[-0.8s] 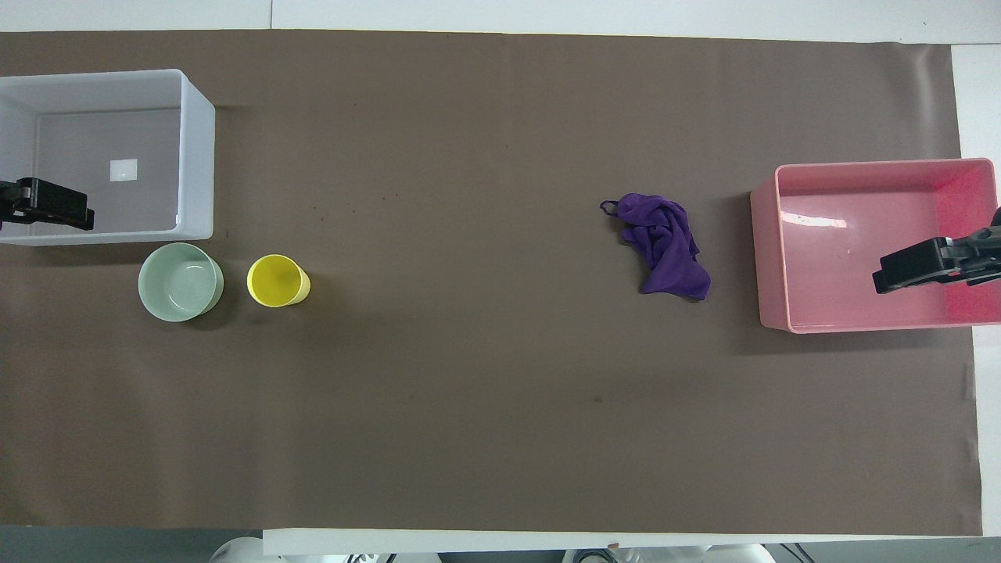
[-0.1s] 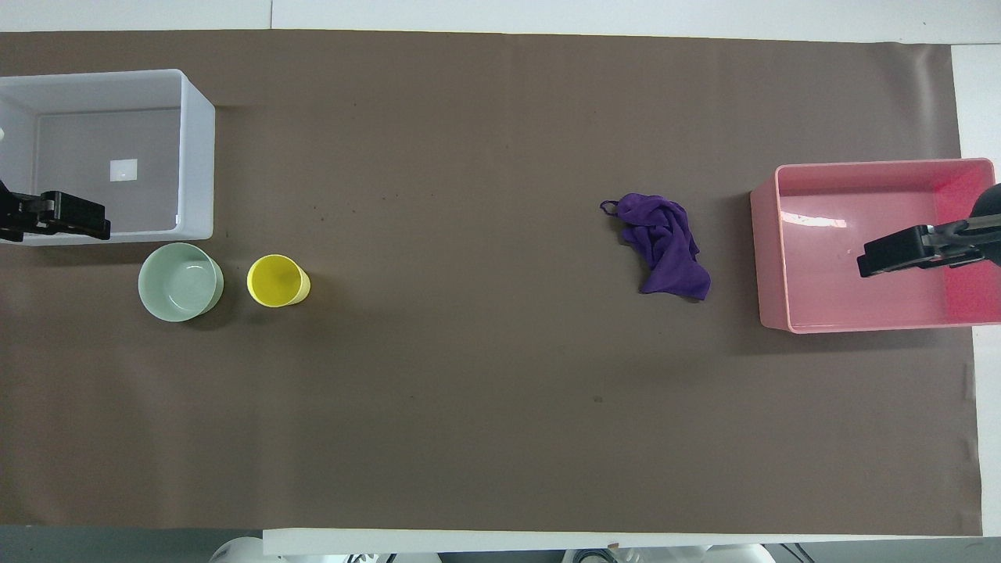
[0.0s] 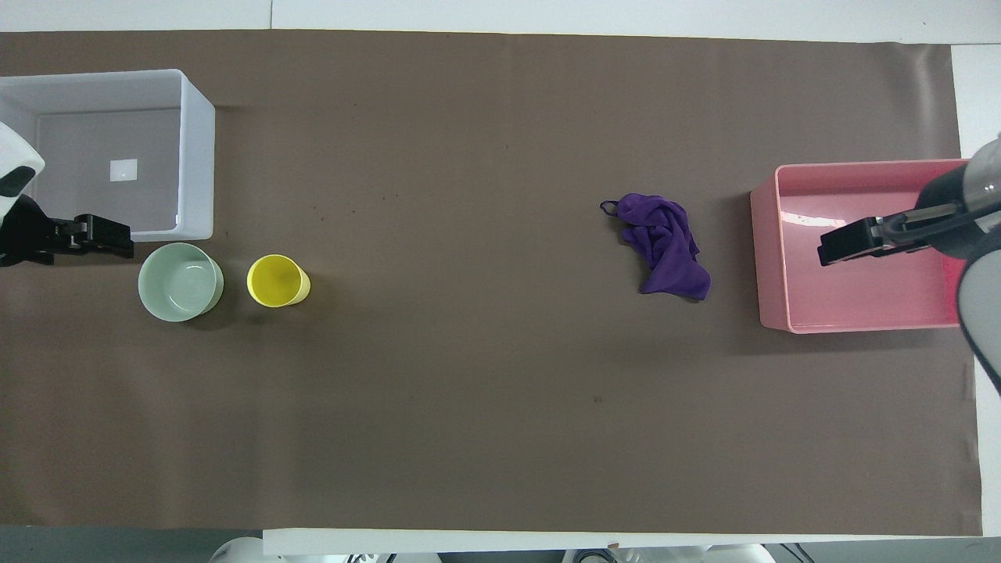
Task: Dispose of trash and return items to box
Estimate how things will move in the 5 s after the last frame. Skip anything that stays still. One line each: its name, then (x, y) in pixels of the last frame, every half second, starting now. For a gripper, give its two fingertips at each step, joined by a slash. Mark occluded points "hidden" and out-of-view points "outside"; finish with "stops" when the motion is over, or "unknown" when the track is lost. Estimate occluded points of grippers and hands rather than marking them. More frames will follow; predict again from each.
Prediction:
pale green bowl: (180, 281) (180, 281) (180, 281) (185, 278) (186, 273) (170, 275) (120, 239) (92, 163) (117, 140) (131, 144) (131, 144)
purple cloth: (663, 246) (663, 246) (663, 246) (666, 245) (674, 239) (718, 220) (828, 225) (873, 255) (849, 271) (834, 272) (832, 272)
robot's left gripper: (115, 241)/(38, 247) (157, 273)/(93, 284) (162, 274)/(103, 286) (164, 268)/(136, 276) (152, 272)/(148, 274) (126, 278)/(124, 279) (64, 268)/(61, 268) (14, 158)/(11, 159) (92, 151)/(89, 153) (66, 119)/(17, 141) (175, 182)/(105, 197)
robot's right gripper: (907, 245)/(828, 257) (750, 208)/(688, 220) (677, 231)/(625, 244) (674, 246)/(635, 257) (671, 248)/(662, 250) (702, 221)/(692, 224) (864, 215)/(852, 215) (880, 257)/(871, 257) (859, 278)/(848, 277) (886, 274)/(838, 270) (892, 231)/(825, 234)

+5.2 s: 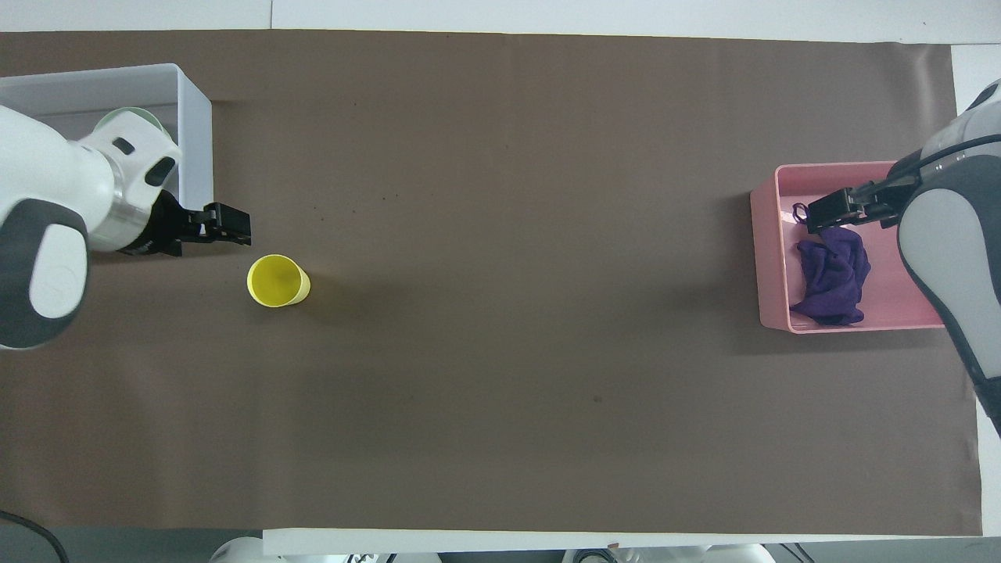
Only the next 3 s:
yellow cup: (278, 281) (278, 283) (265, 281) (125, 185) (90, 132) (114, 131) (117, 131)
robot's left gripper: (237, 231)/(172, 241) (260, 290)/(230, 295) (241, 285)/(240, 285) (88, 191)/(86, 192) (46, 132)/(44, 132) (88, 130)/(77, 135) (127, 103)/(67, 122)
robot's right gripper: (880, 221)/(812, 226) (913, 211)/(836, 219) (951, 249)/(868, 258) (946, 261)/(866, 269) (956, 239)/(874, 246) stops

